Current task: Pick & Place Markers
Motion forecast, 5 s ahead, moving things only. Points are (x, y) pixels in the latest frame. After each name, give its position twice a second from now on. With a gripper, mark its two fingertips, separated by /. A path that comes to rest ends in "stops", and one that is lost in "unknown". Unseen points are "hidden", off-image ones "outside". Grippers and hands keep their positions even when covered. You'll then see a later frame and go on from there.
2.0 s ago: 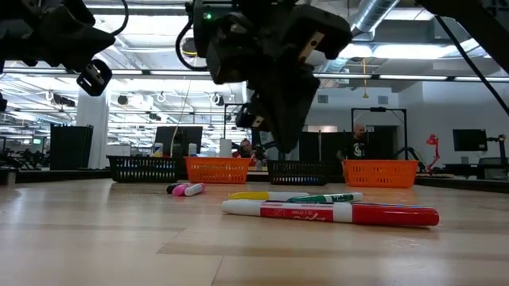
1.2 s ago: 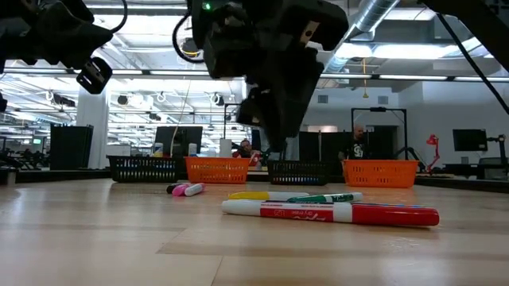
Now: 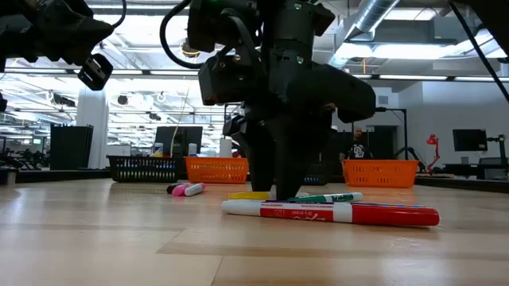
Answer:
yellow-capped marker: (269, 196) (268, 193) (267, 190) (272, 181) (279, 167) (284, 145) (289, 123) (292, 114) hidden hidden hidden
robot's left gripper: (110, 32)/(110, 31) (111, 30)/(110, 29) (111, 28)/(110, 27) (111, 28)/(110, 27) (111, 28)/(110, 27) (112, 26)/(111, 25) (112, 23)/(112, 23) stops
robot's right gripper: (283, 217)/(262, 212) (259, 209)/(258, 209) (265, 197)/(264, 197) (273, 189)/(273, 189) (280, 164)/(280, 165) (289, 100)/(289, 101) (306, 80)/(306, 82) (291, 114)/(291, 115) (292, 157)/(292, 157) (295, 167)/(295, 167) (295, 167)/(295, 167)

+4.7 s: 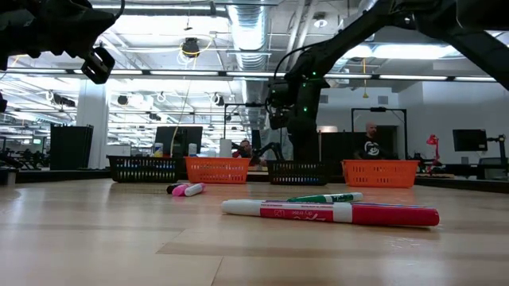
robot's left gripper: (113, 21)/(113, 20) (113, 21)/(113, 20) (113, 19)/(113, 18) (113, 19)/(113, 18) (130, 26)/(129, 25) (153, 13)/(153, 12) (186, 5)/(186, 4) (208, 55)/(208, 54) (210, 133)/(210, 132) (213, 127)/(213, 126) (214, 119)/(214, 118)
robot's right gripper: (295, 167)/(295, 167) (296, 167)/(296, 167) (297, 111)/(296, 116) outside/(316, 7) outside outside (367, 8)/(362, 19) (392, 11)/(387, 23) (396, 8)/(390, 20) stops

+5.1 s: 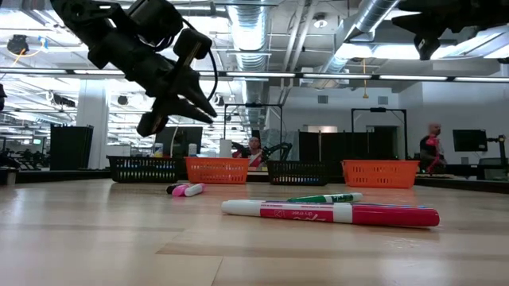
black-capped marker: (179, 188) (179, 188) (179, 188) (179, 188) (179, 188) (179, 188) (179, 188) (177, 188) (171, 189) (156, 189) (146, 189)
robot's left gripper: (213, 120)/(215, 117) (212, 126)/(224, 104) (212, 124)/(225, 101) (218, 144)/(238, 125) (181, 164)/(204, 153) (165, 180)/(189, 172) (154, 196)/(180, 190) (152, 193)/(177, 188) (138, 193)/(164, 189) (130, 191)/(161, 187) (120, 193)/(153, 187)

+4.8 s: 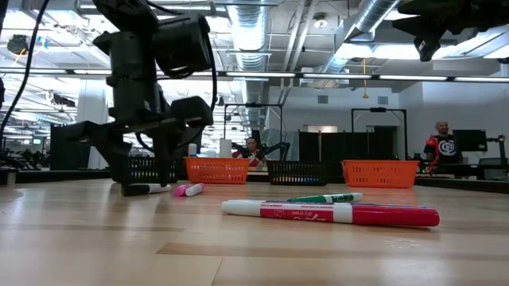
black-capped marker: (146, 189) (146, 189) (146, 189) (145, 189) (147, 185) (153, 178) (175, 118) (245, 77) (271, 95) (296, 114) (301, 119)
robot's left gripper: (127, 192)/(159, 186) (114, 198)/(147, 193) (123, 198)/(152, 193) (135, 196)/(160, 192) (139, 197)/(149, 196) (157, 181)/(164, 179) (179, 125)/(185, 120) (234, 73)/(237, 68) (253, 88)/(255, 84) (291, 110)/(293, 106) (296, 122)/(298, 118)

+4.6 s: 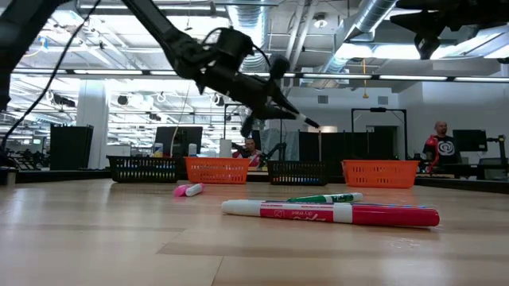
black-capped marker: (301, 118) (301, 120) (300, 122) (300, 121) (299, 110) (298, 110) (299, 110) (299, 110) (303, 114) (304, 132) (296, 150)
robot's left gripper: (296, 114)/(298, 111) (295, 122)/(298, 119) (295, 122)/(298, 118) (297, 119)/(299, 115) (295, 109)/(297, 105) (295, 109)/(297, 106) (297, 108)/(299, 105) (297, 108)/(299, 104) (297, 107)/(302, 96) (260, 71)/(267, 55) (206, 41)/(210, 24)
robot's right gripper: (394, 9)/(389, 21) (394, 8)/(389, 20) (353, 52)/(353, 58) (327, 86)/(330, 88) (309, 107)/(309, 108) (302, 110)/(302, 111) (299, 116)/(300, 116) (298, 116)/(298, 116) (302, 118)/(302, 118) (306, 135)/(306, 135) (295, 164)/(295, 163)

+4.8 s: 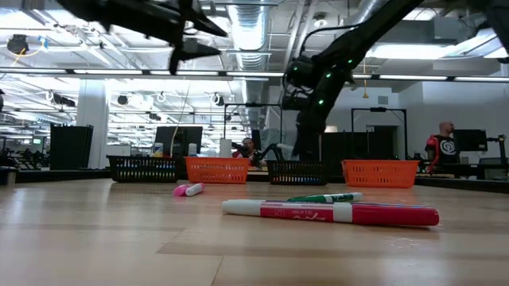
robot's left gripper: (225, 53)/(230, 37) (194, 30)/(196, 11) (195, 35)/(197, 16) (194, 39)/(196, 20) (183, 37)/(182, 15) (167, 2)/outside outside outside outside outside outside
robot's right gripper: (294, 155)/(294, 154) (296, 172)/(296, 171) (295, 171)/(295, 170) (283, 132)/(284, 134) (270, 65)/(265, 82) (212, 53)/(214, 66) (203, 70)/(215, 83) (196, 93)/(222, 114) (206, 142)/(232, 156) (185, 160)/(212, 176) (196, 169)/(216, 179)

